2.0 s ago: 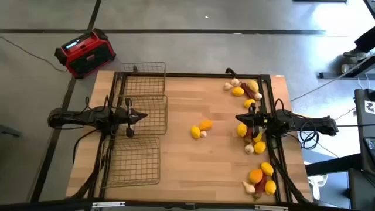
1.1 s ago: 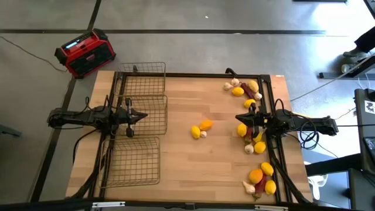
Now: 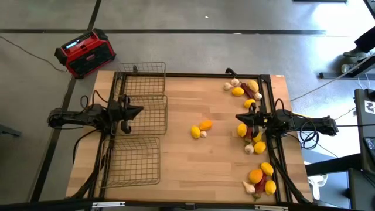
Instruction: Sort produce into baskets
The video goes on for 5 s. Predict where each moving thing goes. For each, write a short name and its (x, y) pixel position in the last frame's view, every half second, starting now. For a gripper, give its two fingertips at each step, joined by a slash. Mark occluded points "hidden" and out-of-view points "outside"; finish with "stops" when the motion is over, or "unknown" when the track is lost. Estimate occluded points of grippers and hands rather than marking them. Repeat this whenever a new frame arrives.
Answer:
robot's left gripper: (143, 108)/(143, 108) (140, 102)/(140, 102) (143, 100)/(143, 100) (152, 96)/(152, 97) (173, 98)/(173, 98) (195, 109)/(195, 109) (208, 125)/(208, 125) (210, 120)/(210, 122) (202, 117)/(202, 124) (166, 115)/(167, 120) (165, 116)/(166, 121)
robot's right gripper: (235, 116)/(235, 116) (235, 115)/(235, 114) (236, 112)/(236, 112) (236, 112)/(236, 111) (239, 108)/(239, 107) (242, 107)/(242, 106) (240, 109)/(240, 109) (234, 114)/(234, 114) stops

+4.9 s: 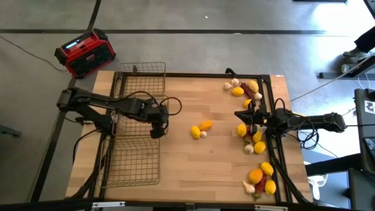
robot's left gripper: (162, 116)/(163, 121) (169, 116)/(170, 121) (184, 115)/(184, 120) (193, 115)/(193, 124) (202, 122)/(202, 131) (202, 129)/(202, 137) (204, 129)/(204, 137) (205, 132)/(204, 140) (205, 132)/(204, 140) (205, 132)/(204, 137) (205, 134)/(205, 136)

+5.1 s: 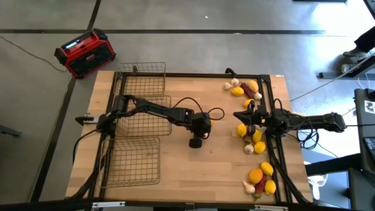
small white garlic bulb: (205, 134) (206, 132) (204, 124) hidden (172, 81) (166, 72) hidden hidden hidden hidden (146, 93)
robot's left gripper: (205, 134)/(205, 136) (206, 132)/(206, 133) (204, 122)/(204, 123) (189, 105)/(190, 106) (176, 85)/(177, 86) (163, 71)/(164, 72) (152, 69)/(153, 70) (146, 77)/(147, 78) (145, 82)/(146, 82) (146, 83)/(147, 84) (147, 81)/(150, 85)

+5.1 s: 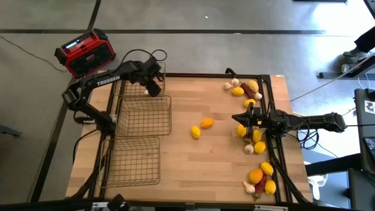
robot's left gripper: (150, 81)/(153, 85) (165, 85)/(167, 89) (181, 94)/(183, 99) (188, 103)/(189, 109) (193, 122)/(193, 128) (190, 126)/(191, 132) stops
robot's right gripper: (232, 117)/(232, 117) (232, 117)/(232, 117) (232, 117)/(232, 117) (232, 117)/(232, 116) (232, 116)/(232, 116) (234, 112)/(234, 111) (227, 116)/(228, 109) (217, 122)/(221, 109) (214, 128)/(216, 115) (211, 127)/(213, 114) (209, 129)/(209, 117)

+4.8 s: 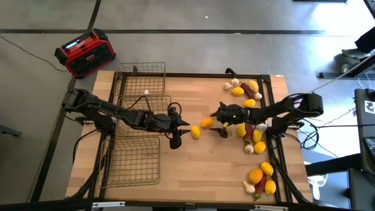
orange oval fruit: (207, 123) (206, 124) (204, 124) (203, 117) (199, 118) (197, 119) (197, 120) (197, 119) (197, 119) (190, 115) (175, 108)
robot's left gripper: (190, 125)/(190, 131) (190, 125)/(190, 131) (190, 124)/(191, 130) (189, 119)/(191, 129) (193, 117)/(196, 128) (193, 114)/(196, 124) (196, 114)/(199, 125) (196, 116)/(198, 124) (196, 116)/(198, 123) (189, 112)/(190, 120) (172, 103)/(174, 111)
robot's right gripper: (209, 129)/(210, 117) (209, 128)/(209, 120) (208, 125)/(208, 120) (206, 121)/(206, 115) (201, 123)/(201, 117) (200, 124)/(199, 118) (200, 124)/(199, 118) (199, 123)/(199, 118) stops

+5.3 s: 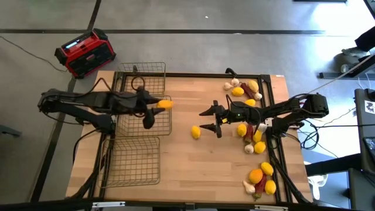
orange oval fruit: (165, 104) (154, 107) (155, 107) hidden hidden hidden hidden hidden (156, 123) hidden hidden
robot's left gripper: (161, 102)/(164, 109) (151, 105)/(155, 111) (153, 104)/(158, 110) (154, 107)/(159, 112) (154, 109)/(159, 114) (152, 109)/(159, 115) (153, 108)/(159, 115) (161, 111)/(167, 119) (164, 112)/(169, 120) stops
robot's right gripper: (199, 126)/(199, 115) (199, 126)/(199, 115) (200, 126)/(199, 115) (200, 126)/(199, 116) (200, 126)/(199, 116) (200, 126)/(199, 115) (200, 126)/(200, 116) (200, 128)/(201, 118) (197, 131)/(198, 121) (198, 134)/(199, 125) (196, 129)/(197, 120)

